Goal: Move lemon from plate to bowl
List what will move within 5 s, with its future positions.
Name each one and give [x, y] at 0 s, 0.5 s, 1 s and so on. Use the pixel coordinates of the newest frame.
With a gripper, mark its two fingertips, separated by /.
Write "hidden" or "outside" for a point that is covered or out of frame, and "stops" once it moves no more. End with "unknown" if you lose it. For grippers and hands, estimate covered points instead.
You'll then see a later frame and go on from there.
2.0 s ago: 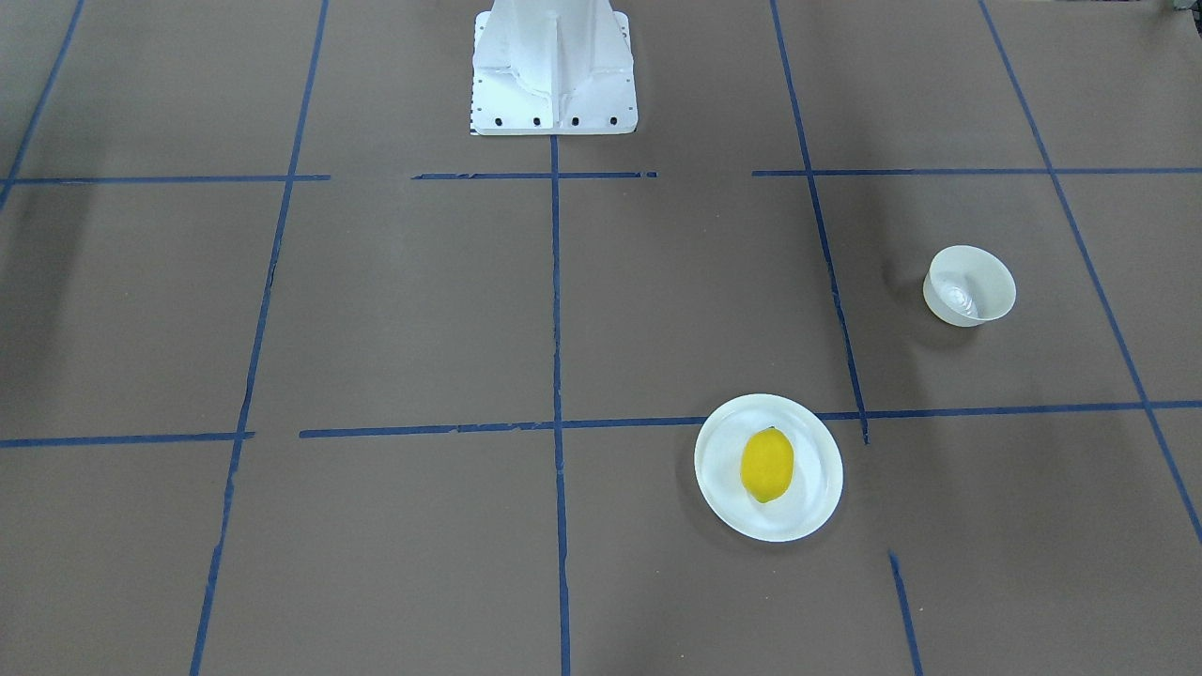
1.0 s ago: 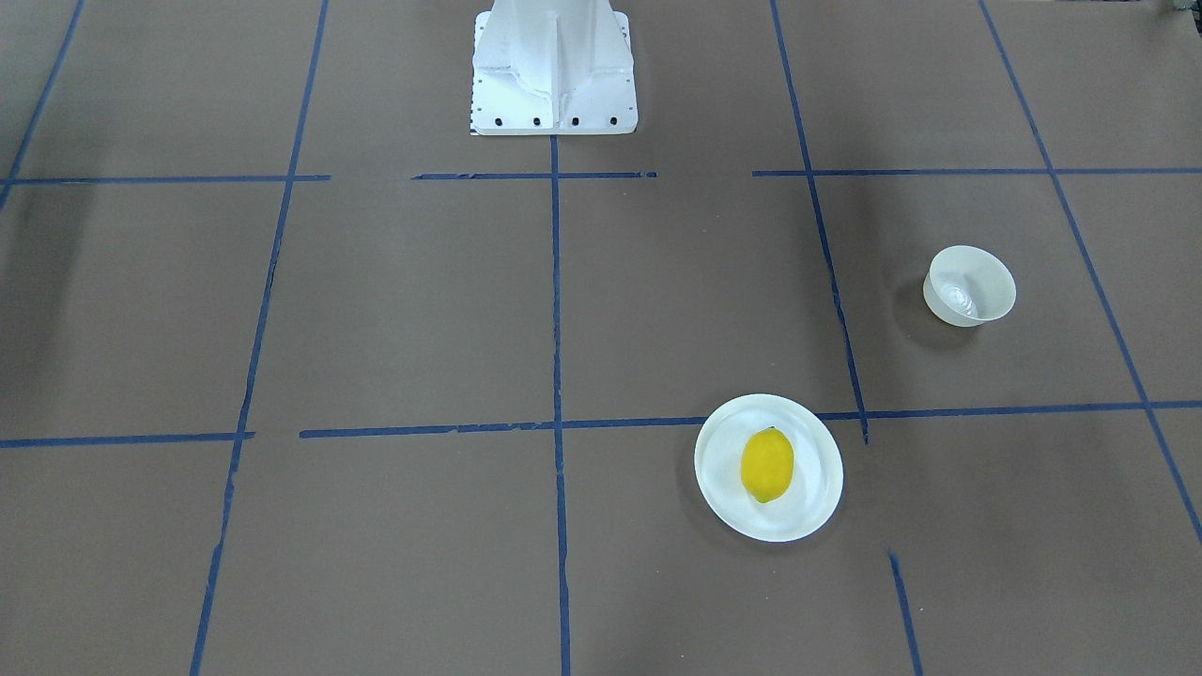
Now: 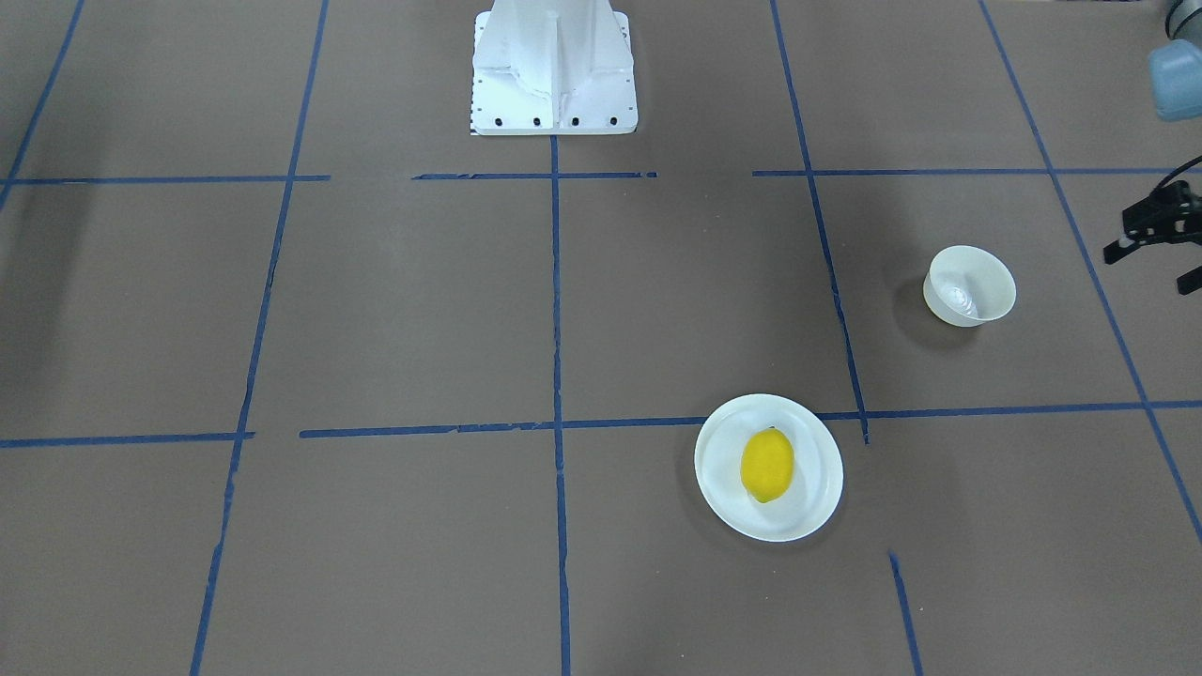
yellow lemon: [766, 464] [766, 464] [766, 464] [766, 464] [766, 464] [765, 467] [763, 472] [816, 418] [888, 345] [958, 274] [963, 267]
robot's left gripper: [1176, 288]/[1108, 260] [953, 365]/[883, 331] [852, 449]/[782, 420] [814, 479]/[744, 454] [806, 485]/[738, 461] [790, 478]/[727, 455] [782, 489]/[735, 473] [817, 445]/[766, 428] [917, 344]/[868, 331] [970, 281]/[926, 273] [975, 272]/[931, 265]

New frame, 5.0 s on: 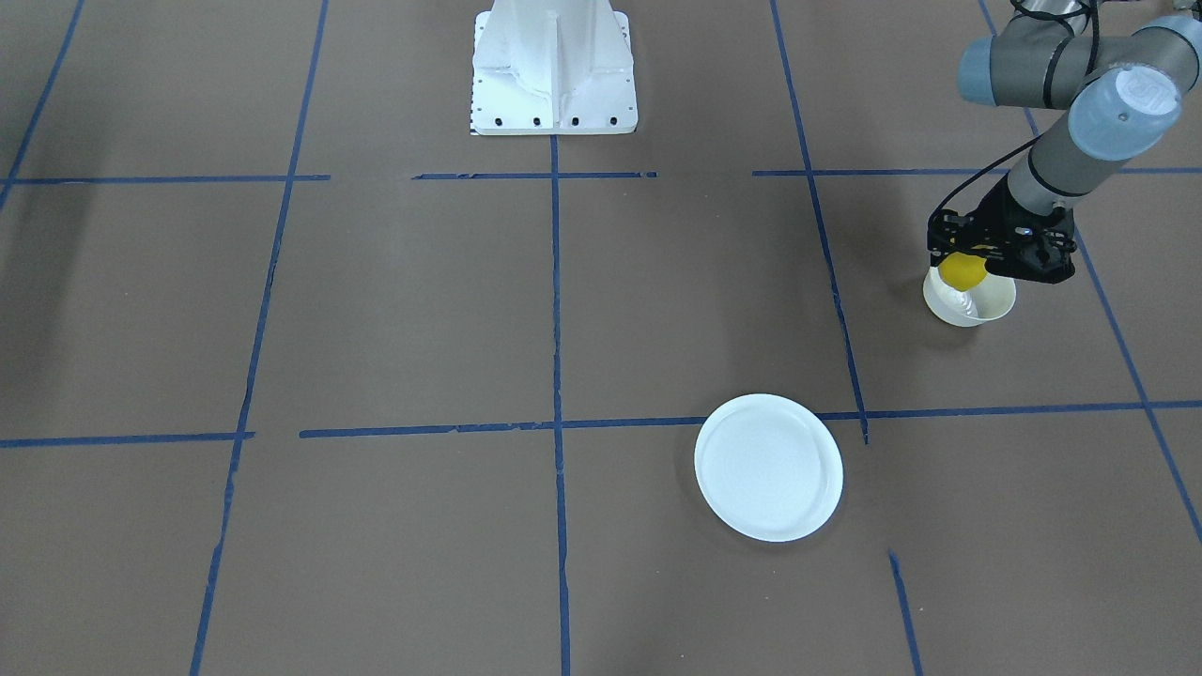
yellow lemon: [964, 267] [969, 271] [975, 276] stops
robot's left gripper: [975, 272]/[932, 265] [982, 273]/[939, 267] [984, 276]/[941, 271] [996, 288]/[952, 283] [1014, 294]/[950, 285] [1067, 299]/[998, 289] outside/[1200, 253] outside outside outside outside

